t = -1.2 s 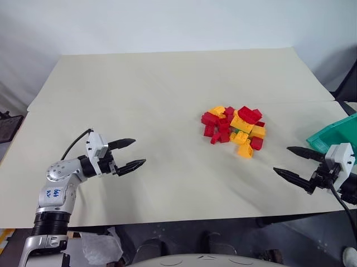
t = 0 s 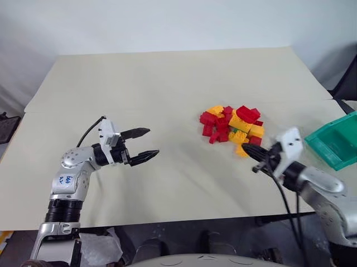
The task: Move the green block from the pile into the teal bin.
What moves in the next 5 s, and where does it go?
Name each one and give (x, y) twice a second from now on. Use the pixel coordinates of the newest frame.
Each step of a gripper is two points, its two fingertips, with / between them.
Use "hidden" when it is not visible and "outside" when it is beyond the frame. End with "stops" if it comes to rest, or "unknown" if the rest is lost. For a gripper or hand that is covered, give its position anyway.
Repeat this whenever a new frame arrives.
green block: (237, 129) (239, 127) (241, 125) (239, 125) (239, 125) (240, 125) (240, 124) (238, 123) (252, 115) (304, 114) (347, 133)
large red block: (246, 115) (250, 109) (255, 105) (260, 106) hidden hidden hidden hidden hidden (266, 107) (266, 107)
long yellow block: (240, 123) (245, 118) (248, 114) (247, 112) (247, 114) (247, 114) (248, 114) (248, 114) hidden (253, 115) (253, 115)
small red block: (254, 113) hidden hidden (242, 100) (242, 100) (242, 100) (242, 100) (241, 100) (243, 100) (246, 101) (246, 101)
studded yellow block: (238, 137) (237, 136) (234, 134) (231, 133) (233, 133) (233, 133) (232, 133) (230, 133) (231, 133) stops
left gripper: (150, 130)/(160, 151) (161, 129)/(167, 153) (168, 128)/(172, 154) (172, 129)/(175, 156) (175, 129)/(178, 156) (174, 130)/(178, 157) (174, 130)/(178, 156) (173, 129)/(178, 156) (177, 127)/(181, 155) (185, 118)/(190, 145) (193, 110)/(199, 136)
right gripper: (242, 145)/(245, 150) (237, 124)/(237, 133) (241, 115)/(240, 128) (242, 116)/(239, 132) (247, 117)/(235, 133) (249, 116)/(242, 132) (247, 117)/(243, 132) (240, 117)/(237, 132) (255, 109)/(251, 122) (310, 108)/(303, 118) (353, 118)/(343, 130)

